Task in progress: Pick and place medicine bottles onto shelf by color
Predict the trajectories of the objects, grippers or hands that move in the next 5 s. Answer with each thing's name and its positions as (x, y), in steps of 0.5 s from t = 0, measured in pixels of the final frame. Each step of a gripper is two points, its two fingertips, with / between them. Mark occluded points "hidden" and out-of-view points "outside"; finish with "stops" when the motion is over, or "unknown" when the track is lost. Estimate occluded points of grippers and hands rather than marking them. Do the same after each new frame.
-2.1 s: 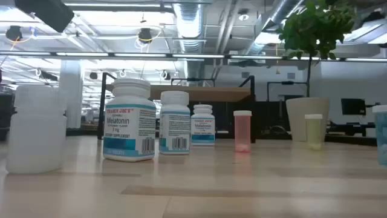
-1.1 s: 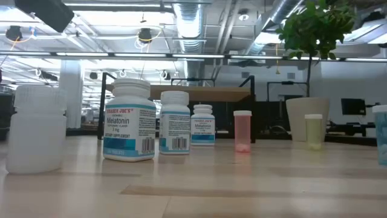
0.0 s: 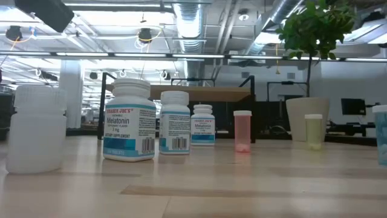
robot's left gripper: (69, 22)/(69, 22) outside outside (126, 6)/(126, 6) outside outside outside (160, 15)/(159, 5) (146, 27)/(142, 16) stops
robot's right gripper: outside outside outside outside outside outside outside (293, 8)/(288, 23) (334, 43)/(329, 60) (332, 101)/(332, 107) (319, 120)/(320, 123)

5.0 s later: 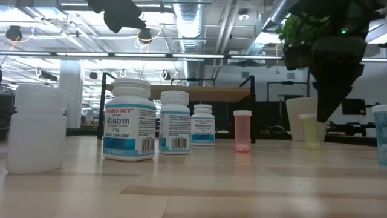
yellow pill bottle: (311, 132) (310, 131) (309, 130) (261, 84) (221, 23) (218, 68) (218, 81) stops
robot's right gripper: (319, 120)/(320, 123) (307, 124)/(311, 126) (305, 124)/(308, 126) (263, 77)/(266, 81) (219, 19)/(222, 22) (214, 67)/(217, 69) (215, 79)/(218, 80) (215, 79)/(218, 80) (215, 79)/(219, 80) (212, 78)/(217, 79) (220, 47)/(225, 51)

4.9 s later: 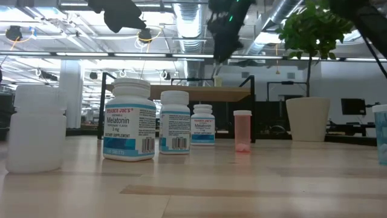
robot's right gripper: (214, 57)/(220, 60) outside/(249, 8) outside outside outside outside outside outside outside outside/(385, 133) outside

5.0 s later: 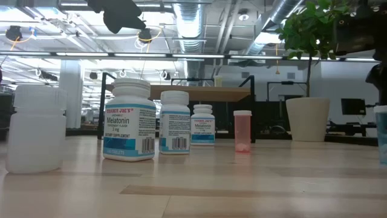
blue pill bottle: (385, 135) (349, 113) (226, 33) (224, 68) (227, 76) (232, 78) (230, 78) (230, 81) stops
robot's right gripper: outside (341, 97)/(339, 104) (223, 23)/(225, 29) (219, 63)/(223, 65) (224, 74)/(228, 76) (227, 73)/(230, 75) (223, 73)/(226, 75) (225, 78)/(228, 80) (224, 78)/(229, 80) (219, 69)/(225, 72) (232, 45)/(237, 52)

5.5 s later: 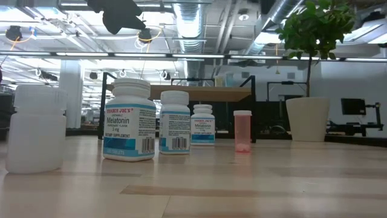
pink pill bottle: (242, 131) (242, 131) (242, 131) (242, 131) (242, 131) (242, 131) (242, 131) (242, 131) (242, 131) (239, 119) (232, 87)
robot's left gripper: (144, 27)/(140, 16) (144, 27)/(140, 16) (144, 28)/(140, 15) (144, 28)/(140, 15) (144, 28)/(140, 16) (143, 29)/(139, 17) (143, 29)/(139, 17) (143, 29)/(139, 18) (143, 35)/(140, 24) stops
robot's right gripper: (278, 1)/(269, 15) outside (286, 63)/(281, 70) (272, 120)/(269, 119) (255, 115)/(253, 118) (242, 110)/(243, 115) (237, 108)/(238, 113) (246, 136)/(246, 135) (238, 127)/(240, 128) (239, 126)/(239, 127) (225, 79)/(226, 81)

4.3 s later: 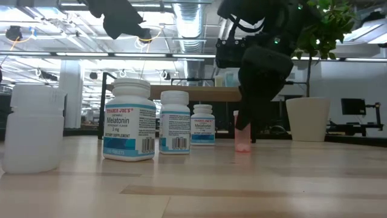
pink pill bottle: (242, 131) (235, 99) (220, 72) (214, 68) (212, 75) (212, 78) stops
robot's left gripper: (144, 35)/(141, 23) (144, 35)/(141, 23) (144, 35)/(141, 24) (144, 35)/(141, 24) (144, 35)/(140, 24) (144, 35)/(140, 24) (144, 35)/(140, 24) (144, 35)/(140, 24) (144, 35)/(140, 24) (141, 38)/(138, 27) (125, 42)/(116, 28)
robot's right gripper: (239, 128)/(240, 128) (232, 102)/(233, 103) (211, 62)/(212, 64) (208, 63)/(210, 64) (207, 68)/(210, 69) (204, 76)/(206, 77) (207, 78)/(209, 79) (206, 77)/(211, 79) (211, 53)/(216, 57) (246, 46)/(247, 50) (287, 14)/(285, 22)

